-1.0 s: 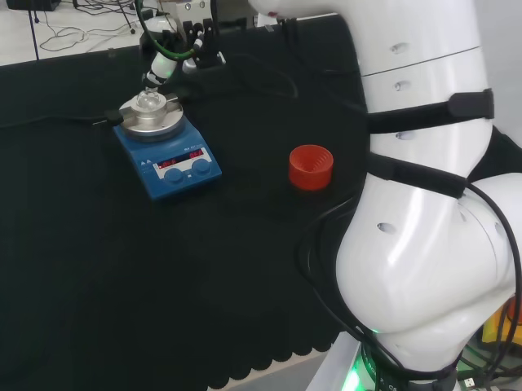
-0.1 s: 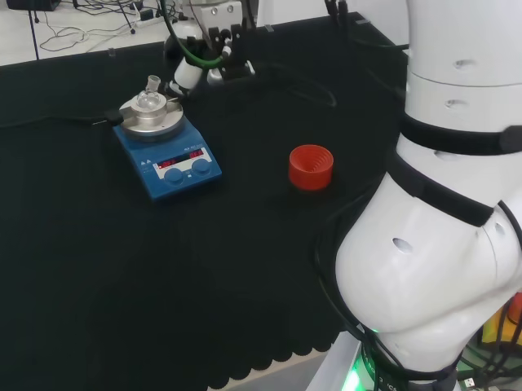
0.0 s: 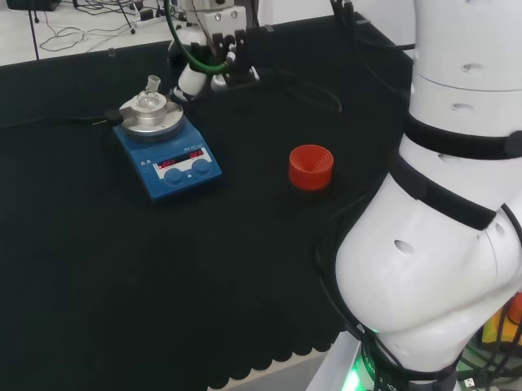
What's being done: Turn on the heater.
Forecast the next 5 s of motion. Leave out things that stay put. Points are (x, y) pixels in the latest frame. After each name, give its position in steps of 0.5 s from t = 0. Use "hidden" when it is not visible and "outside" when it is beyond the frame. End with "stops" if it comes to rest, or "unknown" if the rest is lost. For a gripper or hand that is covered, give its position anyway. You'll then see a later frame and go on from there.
robot's hand: (171, 88) (187, 122) (203, 147) (204, 154) (201, 161) (196, 169) (193, 172) (197, 177) (197, 179) stops

